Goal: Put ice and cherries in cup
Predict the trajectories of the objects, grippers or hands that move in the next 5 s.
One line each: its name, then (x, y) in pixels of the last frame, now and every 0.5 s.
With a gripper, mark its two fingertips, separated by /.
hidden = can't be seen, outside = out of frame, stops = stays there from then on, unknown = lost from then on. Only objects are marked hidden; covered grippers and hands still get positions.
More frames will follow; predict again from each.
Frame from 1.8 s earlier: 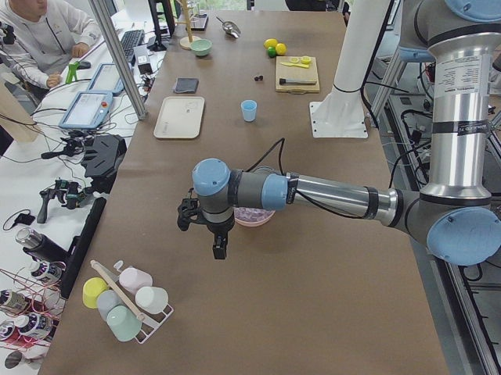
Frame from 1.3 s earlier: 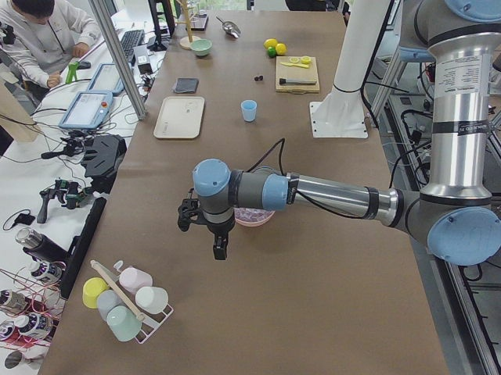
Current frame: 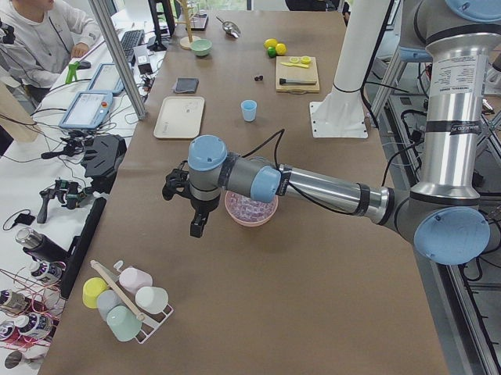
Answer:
robot's left gripper: (199, 234)/(209, 210) (187, 224)/(201, 201) (194, 189)/(208, 170) (214, 183)/(225, 165) (243, 198)/(255, 181) (249, 205)/(267, 193) (247, 218)/(265, 207) (248, 221)/(265, 211) (251, 221)/(267, 212) (254, 226)/(269, 218) (256, 227)/(269, 220)

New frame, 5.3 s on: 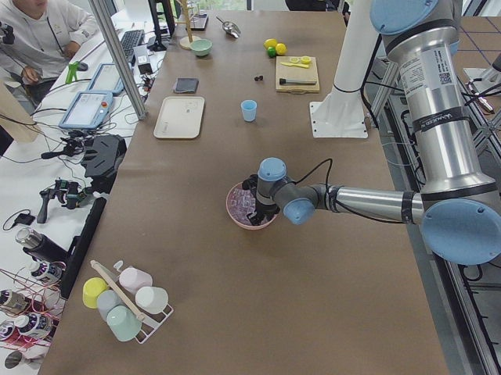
clear ice cube: (255, 223) (243, 211) (230, 198) (220, 183) (228, 150) (235, 117) (242, 107) hidden hidden hidden hidden
robot's left gripper: (256, 227)/(268, 221) (258, 224)/(265, 221) (253, 215)/(259, 211) (225, 187)/(231, 182) (219, 146)/(223, 140) (234, 117)/(236, 111) (242, 105)/(242, 100) (247, 105)/(248, 100) (251, 105)/(252, 94) (248, 111)/(251, 95) (244, 139)/(251, 123)

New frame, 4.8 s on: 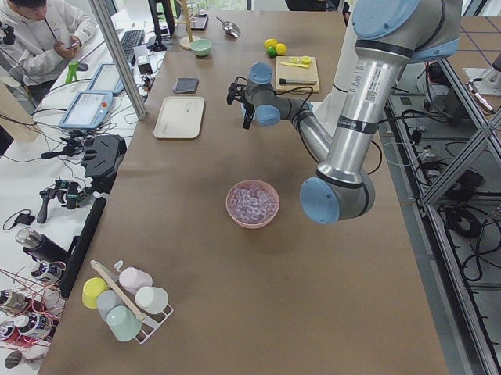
robot's left gripper: (246, 127)/(250, 111) (245, 165)/(255, 149) (254, 203)/(266, 186) (250, 212)/(262, 194) (248, 212)/(259, 196) (251, 211)/(260, 198) (252, 215)/(261, 204) (252, 216)/(258, 209) stops

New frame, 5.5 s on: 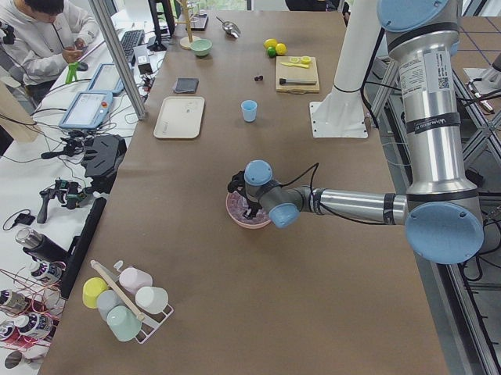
clear ice cube: (247, 217) (247, 214) (246, 211) (236, 190) hidden hidden hidden hidden hidden hidden hidden
robot's left gripper: (254, 216)/(259, 210) (254, 214)/(258, 209) (253, 207)/(257, 202) (241, 185)/(244, 180) (234, 145)/(235, 140) (242, 117)/(242, 112) (247, 106)/(247, 101) (249, 108)/(249, 97) (251, 112)/(253, 95) (245, 140)/(253, 122) (246, 181)/(257, 163)

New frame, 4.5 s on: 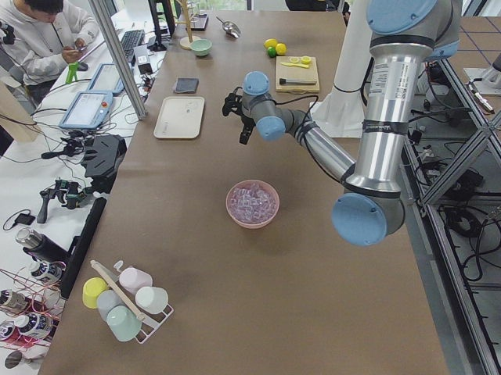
robot's left gripper: (245, 144)/(253, 126) (247, 184)/(257, 166) (247, 204)/(257, 186) (249, 205)/(257, 186) (246, 202)/(253, 185) (246, 202)/(252, 187) (245, 201)/(251, 186) (244, 199)/(250, 185) (244, 200)/(249, 187) (245, 199)/(249, 188) (247, 197)/(251, 188)

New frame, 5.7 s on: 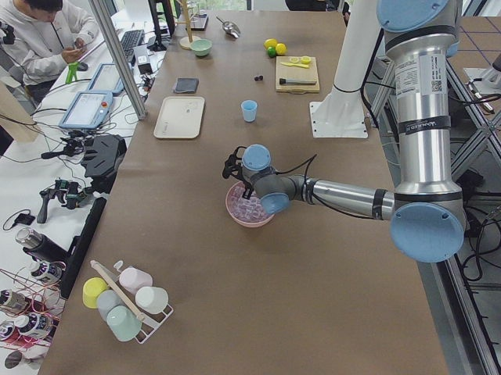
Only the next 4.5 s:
clear ice cube: (245, 198) (239, 184) (237, 160) (244, 123) hidden hidden hidden hidden hidden hidden
robot's left gripper: (248, 189)/(252, 180) (240, 174)/(244, 164) (236, 142)/(237, 133) (244, 115)/(245, 107) (248, 105)/(248, 96) (249, 106)/(248, 94) (249, 107)/(249, 90) (249, 112)/(252, 95) (229, 151)/(237, 134) (208, 206)/(222, 187)
robot's right gripper: (244, 1)/outside (244, 1)/outside (244, 1)/outside (244, 1)/outside (244, 1)/outside (244, 1)/outside (243, 1)/outside (240, 2)/outside (233, 11)/(236, 5) (228, 29)/(233, 22)

